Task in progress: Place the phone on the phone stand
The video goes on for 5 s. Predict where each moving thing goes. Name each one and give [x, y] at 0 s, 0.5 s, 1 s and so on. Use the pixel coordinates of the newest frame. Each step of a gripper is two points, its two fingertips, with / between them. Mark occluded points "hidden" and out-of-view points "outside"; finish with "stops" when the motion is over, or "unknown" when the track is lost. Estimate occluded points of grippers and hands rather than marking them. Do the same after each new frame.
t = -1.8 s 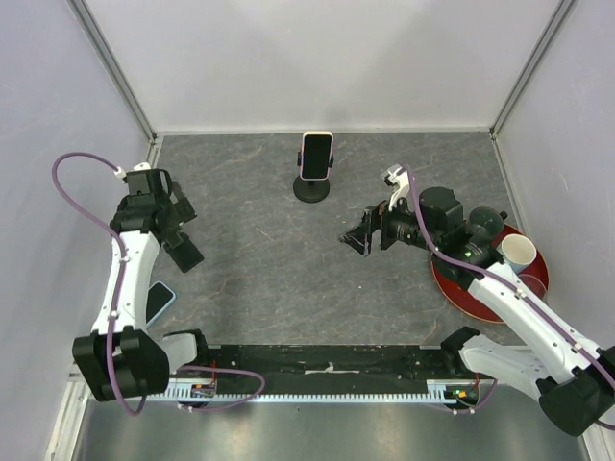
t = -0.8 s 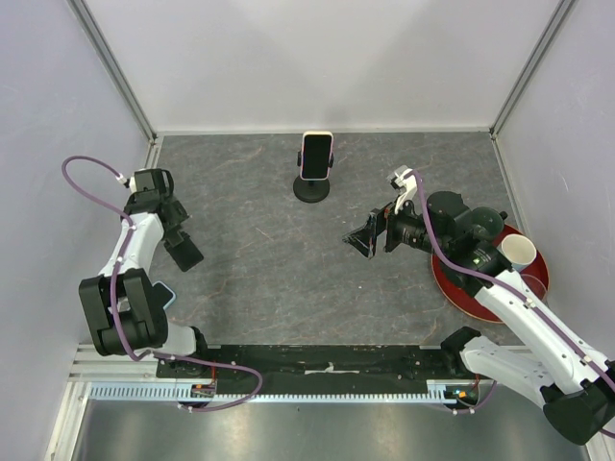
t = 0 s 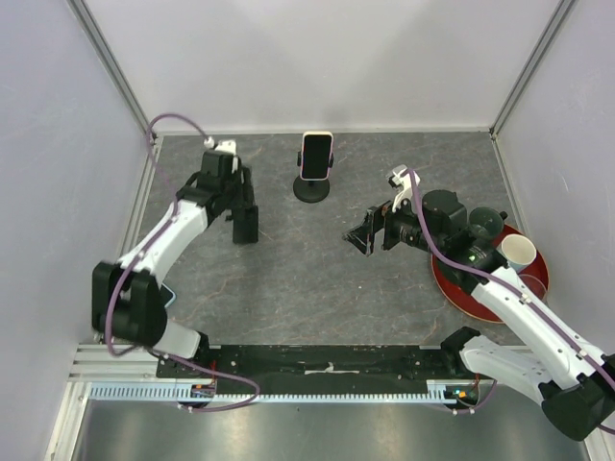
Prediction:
black folding phone stand: [244, 211] [258, 186] [265, 179] stops
robot's left gripper: [227, 198]/[250, 196] [249, 156]/[270, 157] [254, 164]/[275, 164] [230, 175]/[258, 173] [145, 254]/[171, 232] [131, 298]/[136, 280] [129, 296]/[129, 296] [138, 292]/[138, 292] [183, 281]/[183, 281] [125, 314]/[122, 285] [118, 337]/[110, 308]
robot's right gripper: [345, 234]/[368, 219] [349, 235]/[373, 221] [348, 236]/[373, 222] [348, 236]/[373, 222] [343, 239]/[366, 227] [340, 242]/[361, 229] [341, 241]/[362, 228] [342, 241]/[363, 228] [343, 241]/[364, 227] [341, 243]/[362, 228] [335, 250]/[355, 235]

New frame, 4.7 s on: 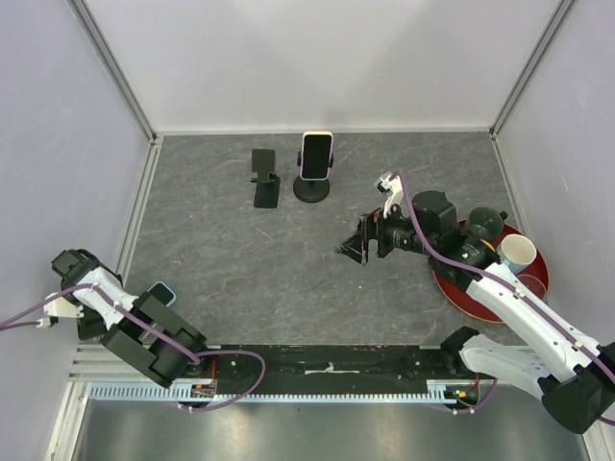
phone in light blue case: [145, 309] [145, 309] [150, 302] [182, 273] [217, 256] [231, 255] stops
robot's left gripper: [124, 329]/[118, 300] [116, 339]/[107, 310] [124, 331]/[114, 302] [154, 287]/[154, 260] [194, 273]/[197, 246] [222, 260]/[239, 240] [216, 235]/[242, 230] [226, 245]/[253, 247] [218, 244]/[246, 248] [222, 253]/[249, 257] [228, 253]/[245, 256]

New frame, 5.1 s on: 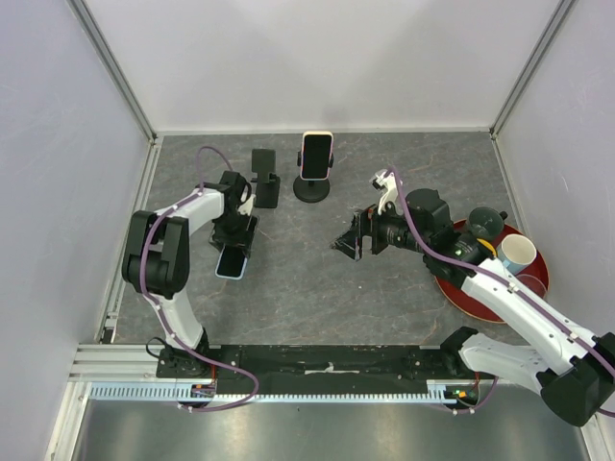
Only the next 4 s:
phone in light blue case: [234, 254] [232, 215] [249, 156] [264, 150] [266, 153] [267, 158] stops
robot's left gripper: [227, 252]/[246, 255] [221, 210]/[243, 211] [234, 153]/[255, 150] [251, 144]/[273, 144] [252, 149]/[274, 149] [253, 154]/[275, 154] [255, 156]/[277, 157] [254, 148]/[283, 150] [244, 154]/[274, 153]
robot's right gripper: [332, 243]/[353, 229] [333, 242]/[356, 228] [340, 229]/[366, 217] [342, 225]/[369, 214] [342, 225]/[369, 214] [342, 225]/[369, 214] [342, 225]/[368, 214] [345, 223]/[372, 213] [363, 216]/[393, 208]

